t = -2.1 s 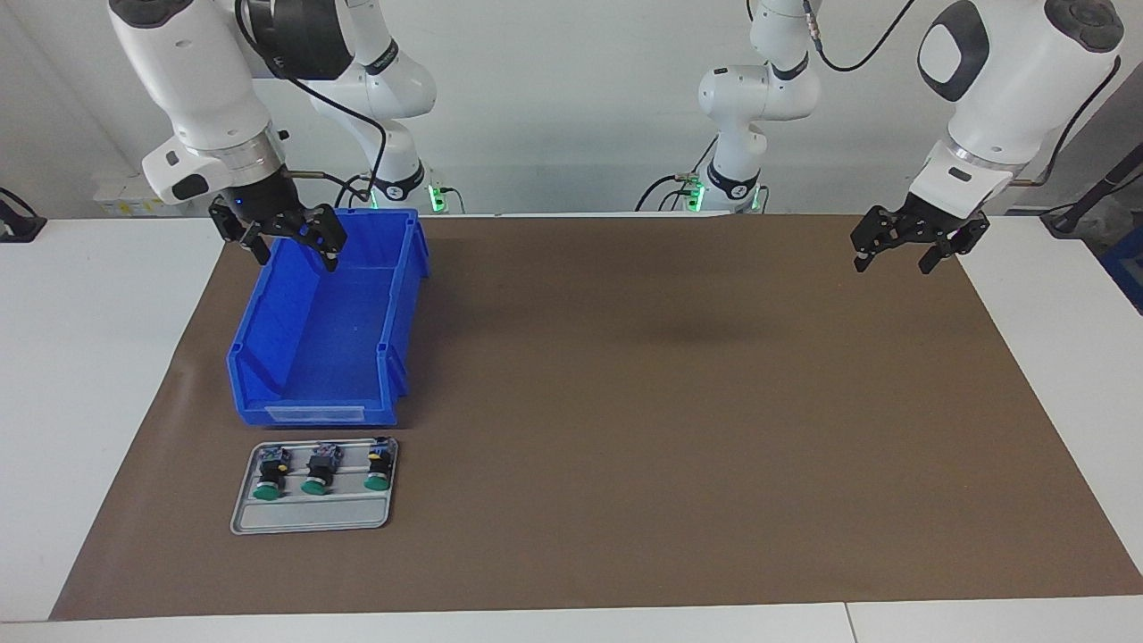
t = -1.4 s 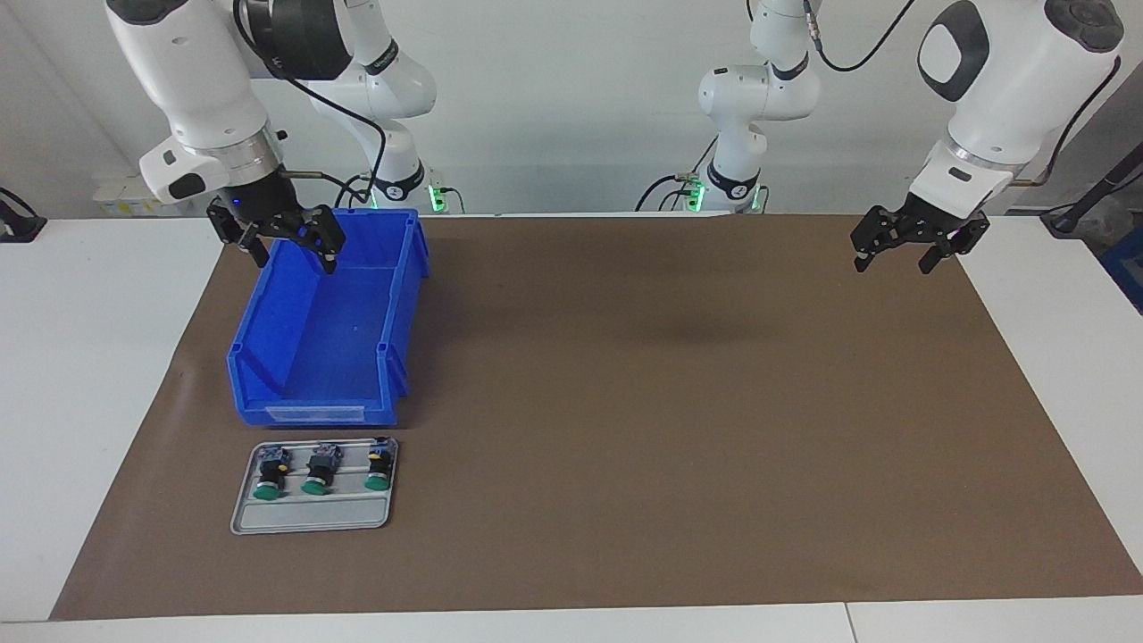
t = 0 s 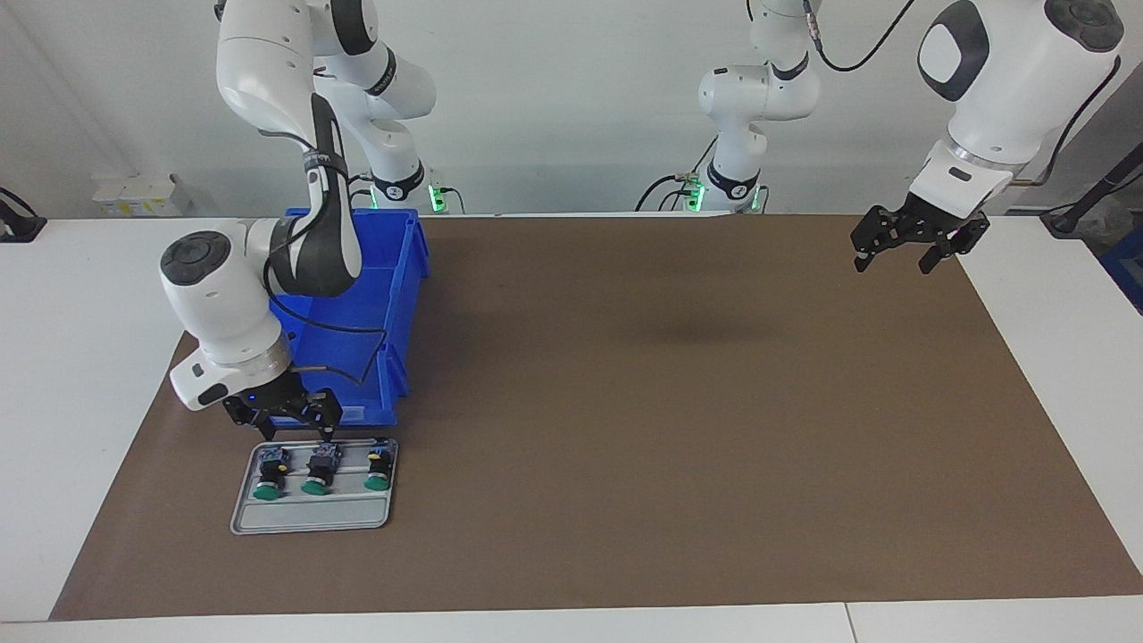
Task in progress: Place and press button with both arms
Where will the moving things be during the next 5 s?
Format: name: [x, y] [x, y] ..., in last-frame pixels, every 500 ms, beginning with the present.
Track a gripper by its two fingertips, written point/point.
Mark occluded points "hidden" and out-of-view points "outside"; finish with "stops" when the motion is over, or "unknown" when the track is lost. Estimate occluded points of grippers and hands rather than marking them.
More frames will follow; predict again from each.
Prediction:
green-capped push button: [321, 470] [321, 470] [321, 470] [327, 464] [429, 422] [532, 378] [597, 356] [634, 357] [652, 357] stops
robot's right gripper: [274, 435]/[327, 437] [289, 463]/[339, 463] [311, 465]/[337, 465] [317, 458]/[342, 461] [436, 407]/[455, 419] [542, 363]/[550, 381] [622, 350]/[624, 368] [651, 353]/[651, 371] [658, 350]/[660, 366] [656, 339]/[659, 369] [631, 325]/[637, 362]

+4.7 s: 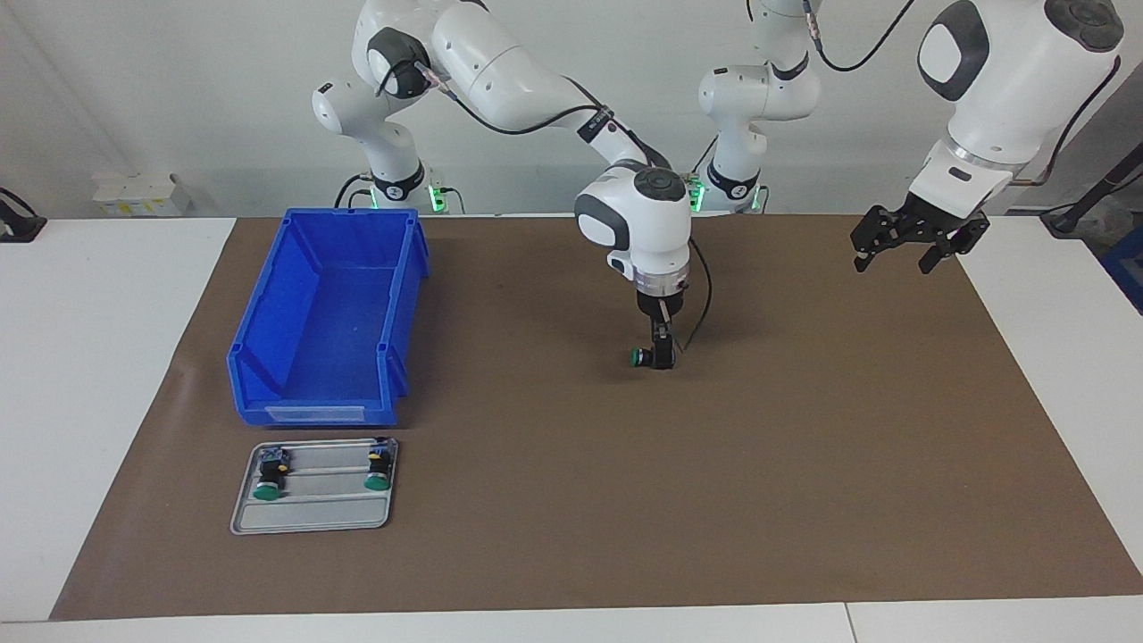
robot's left gripper: [860, 267]/[920, 269] [860, 267]/[920, 269] [860, 267]/[920, 269] [860, 267]/[920, 269] [859, 267]/[919, 269] [852, 267]/[913, 269] [811, 271]/[872, 291] [767, 266]/[818, 297] [699, 279]/[736, 312] [652, 322]/[670, 349] [644, 335]/[657, 362]
robot's right gripper: [658, 333]/[661, 368] [603, 322]/[610, 358] [490, 316]/[510, 353] [368, 285]/[411, 310] [277, 266]/[334, 276] [255, 243]/[319, 252] [265, 244]/[328, 250] stops

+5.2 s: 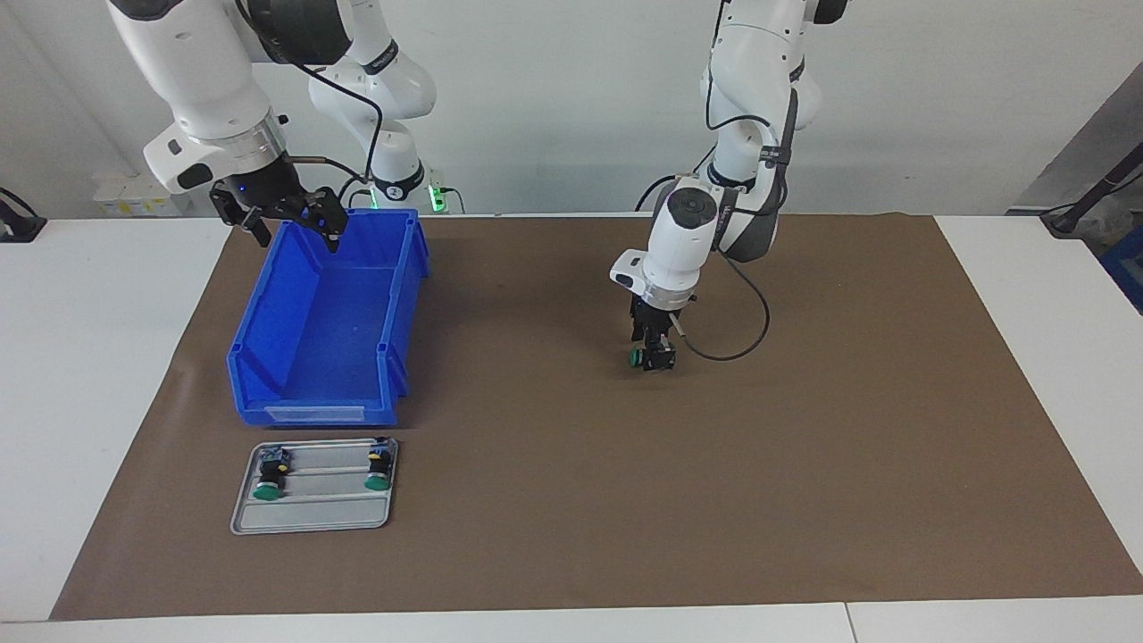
green-capped push button: [652, 357] [652, 357] [652, 356] [658, 358] [665, 372] [690, 374] [713, 364] [713, 357] [692, 348] [671, 345] [650, 338]
robot's left gripper: [635, 340]/[647, 368] [633, 345]/[642, 368] [635, 351]/[640, 366] [642, 355]/[648, 370] [646, 366]/[657, 382] [669, 367]/[680, 383] [694, 354]/[705, 373] [702, 346]/[711, 365] [681, 339]/[691, 357] [655, 338]/[665, 355] [634, 330]/[642, 346]

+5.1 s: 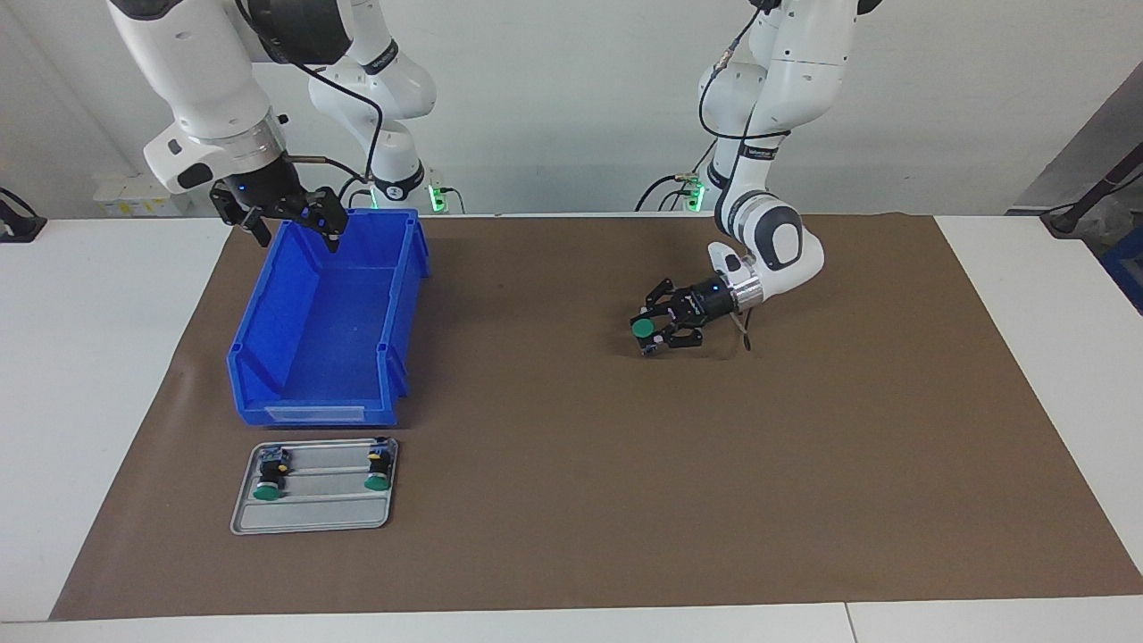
robot's left gripper: [632, 326]/[640, 343] [625, 311]/[632, 327] [636, 316]/[643, 332] [636, 316]/[645, 335] [637, 307]/[656, 344] [639, 306]/[658, 343] [688, 305]/[707, 342] [736, 295]/[751, 341] [739, 267]/[762, 315] [697, 269]/[738, 302] [674, 277]/[724, 293]

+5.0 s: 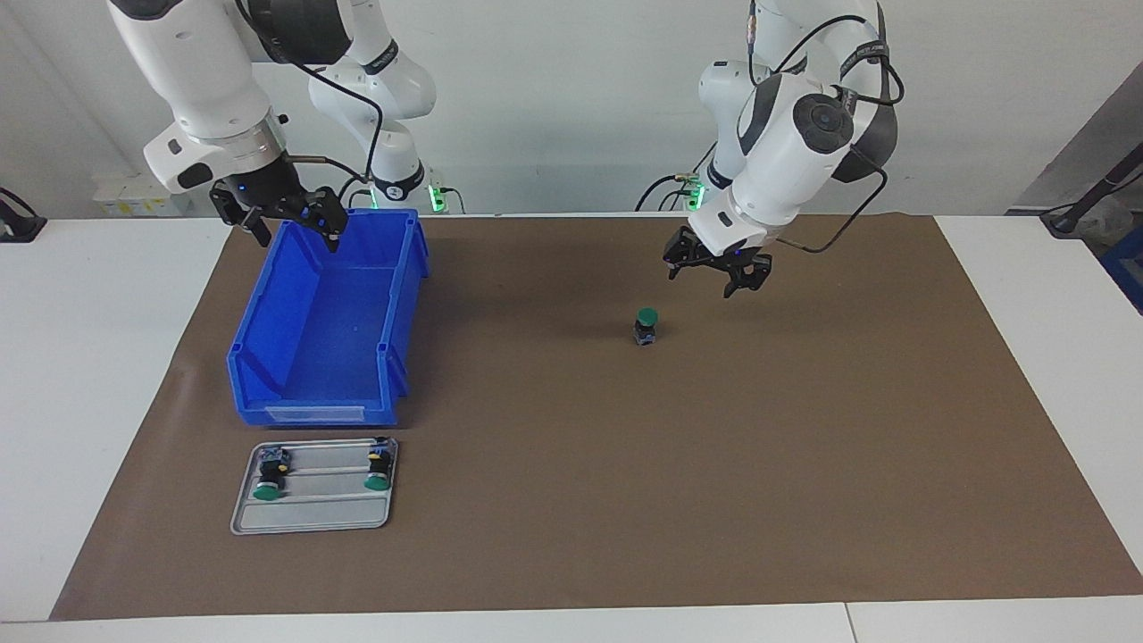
robot's left gripper: [673, 276]/[723, 293] [672, 288]/[709, 291] [654, 295]/[655, 295] [653, 308]/[654, 308] [650, 311]/[651, 311] [644, 310]/[644, 310] [644, 313]/[645, 313] [644, 314]/[645, 314] [648, 313]/[648, 313] [718, 303]/[719, 303] [835, 271]/[835, 271]
robot's right gripper: [269, 242]/[332, 248] [269, 242]/[332, 248] [269, 242]/[332, 248] [269, 242]/[332, 248] [269, 242]/[332, 248] [267, 242]/[329, 248] [270, 242]/[333, 247] [276, 242]/[339, 247] [306, 247]/[370, 249] [386, 249]/[448, 248] [497, 267]/[554, 266]

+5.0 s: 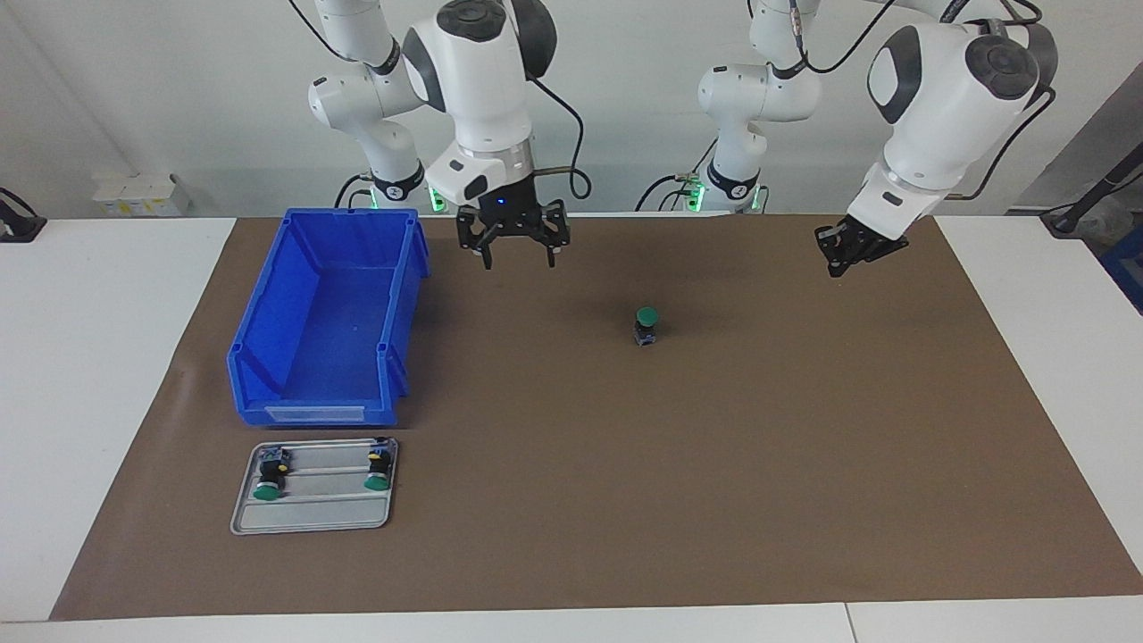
green-capped push button: [646, 327] [646, 327] [646, 327] [646, 327] [646, 327] [644, 328] [576, 338] [448, 316] [351, 323] [330, 344] [332, 366]
robot's left gripper: [830, 273]/[830, 273] [842, 265]/[860, 264] [823, 261]/[879, 259] stops
robot's right gripper: [488, 266]/[546, 264] [568, 290]/[621, 290] [605, 313]/[652, 315] [626, 328]/[670, 328] [624, 336]/[660, 336] [634, 339]/[652, 338] [566, 348]/[587, 349] [447, 327]/[470, 327] [333, 331]/[356, 327] [325, 358]/[346, 354] [329, 376]/[348, 373]

